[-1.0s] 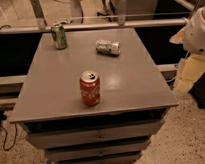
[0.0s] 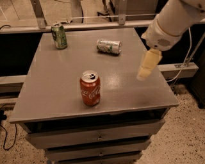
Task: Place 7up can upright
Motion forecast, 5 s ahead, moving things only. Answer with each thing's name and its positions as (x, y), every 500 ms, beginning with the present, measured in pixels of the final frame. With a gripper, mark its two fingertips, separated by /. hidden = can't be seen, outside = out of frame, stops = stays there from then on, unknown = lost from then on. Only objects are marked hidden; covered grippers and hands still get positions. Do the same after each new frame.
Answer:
silver 7up can: (109, 47) (109, 47) (109, 47) (109, 47) (109, 47) (109, 46) (111, 44) (113, 41) (117, 39) (128, 40) (139, 42)
robot gripper with yellow fingers: (140, 79)/(142, 37) (120, 66)/(126, 33) (111, 57)/(118, 31) (103, 51)/(111, 29) (97, 53)/(105, 34) (95, 54)/(102, 37) (97, 49)/(103, 35) (99, 45)/(104, 33) (102, 40)/(107, 30) (116, 37)/(119, 28) (129, 37)/(131, 29)

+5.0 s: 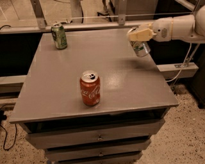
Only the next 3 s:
silver 7up can: (139, 42) (145, 47) (149, 51) (148, 54) (146, 59) stops
robot gripper with yellow fingers: (129, 37)/(131, 29) (137, 41)/(140, 33) (143, 45)/(147, 36) (144, 48)/(147, 39) (142, 52)/(145, 43) (142, 56)/(146, 44) (147, 65)/(152, 45)

